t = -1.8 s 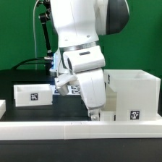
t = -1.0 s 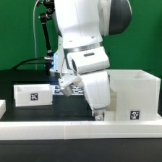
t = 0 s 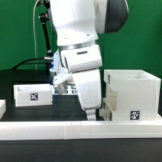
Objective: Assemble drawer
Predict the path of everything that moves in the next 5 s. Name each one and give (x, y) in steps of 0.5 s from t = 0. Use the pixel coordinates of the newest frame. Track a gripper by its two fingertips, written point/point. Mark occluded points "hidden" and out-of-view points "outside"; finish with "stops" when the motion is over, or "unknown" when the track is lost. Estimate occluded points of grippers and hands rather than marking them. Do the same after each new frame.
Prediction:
gripper: (88, 119)/(84, 109) (68, 109)/(69, 101) (59, 104)/(63, 96) (50, 103)/(63, 95) (42, 96)/(63, 91) (42, 96)/(65, 91) (36, 88)/(60, 85) (36, 85)/(59, 83) (35, 85)/(58, 84) (35, 89)/(57, 87) (37, 96)/(58, 95)

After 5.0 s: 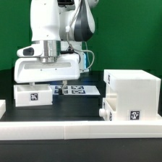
white drawer with knob: (33, 95) (33, 95) (37, 95) (49, 93) (55, 92) (56, 93) (63, 93) (68, 93) (73, 93) (72, 93) (68, 93)
gripper: (37, 96)/(58, 95) (42, 96)/(54, 95) (49, 96)/(50, 96) (62, 94)/(63, 93) (66, 92)/(68, 92) (67, 92)/(68, 92) (67, 92)/(67, 92) (67, 92)/(68, 92) (67, 92)/(67, 92) (64, 90)/(64, 89) (65, 90)/(65, 89)

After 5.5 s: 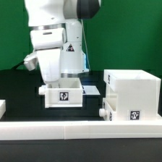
white drawer with knob: (63, 93) (64, 94) (74, 93) (77, 94) (81, 95) (82, 95) (88, 96) (89, 97) (90, 96) stops
gripper: (56, 90)/(56, 90) (56, 93)/(56, 92) (62, 92)/(62, 91) (67, 93)/(66, 92) (69, 93)/(69, 92) (70, 93)/(70, 93) (73, 94)/(73, 94) (77, 95)/(76, 94) (77, 94)/(77, 94) stops

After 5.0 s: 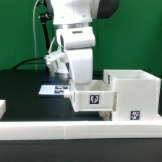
white drawer with knob: (91, 96) (93, 97) (95, 97) (95, 96) (96, 96) (98, 97) (99, 97) (100, 97) stops
gripper: (78, 93)/(77, 93) (81, 94)/(80, 94) (81, 95)/(81, 95) (81, 95)/(81, 94) (83, 95)/(82, 94) (86, 95)/(85, 95) (86, 96)/(85, 96) (85, 96)/(85, 96) (87, 96)/(87, 96) (86, 97)/(85, 96) (87, 99)/(83, 92)

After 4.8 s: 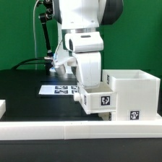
white drawer with knob: (101, 97) (101, 97) (101, 97) (101, 97) (101, 97) (101, 97) (101, 97) (102, 97) (103, 97) (108, 97) (114, 96)
gripper: (86, 99)/(82, 94) (88, 90)/(83, 83) (66, 74)/(62, 68) (54, 82)/(51, 76) (62, 95)/(56, 87) (61, 98)/(55, 89) (62, 103)/(56, 93) (79, 103)/(72, 93) (78, 104)/(72, 93) (85, 104)/(80, 94) (94, 104)/(88, 93)

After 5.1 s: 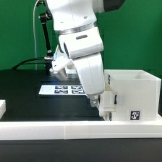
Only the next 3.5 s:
white drawer with knob: (115, 96) (115, 96) (116, 96) (117, 95) (116, 96) (116, 96) (126, 96) (127, 96)
gripper: (93, 104)/(88, 93) (93, 107)/(87, 97) (93, 108)/(87, 98) (94, 107)/(88, 99) (92, 106)/(86, 99) (95, 105)/(89, 99) (106, 106)/(101, 99) (100, 107)/(95, 100)

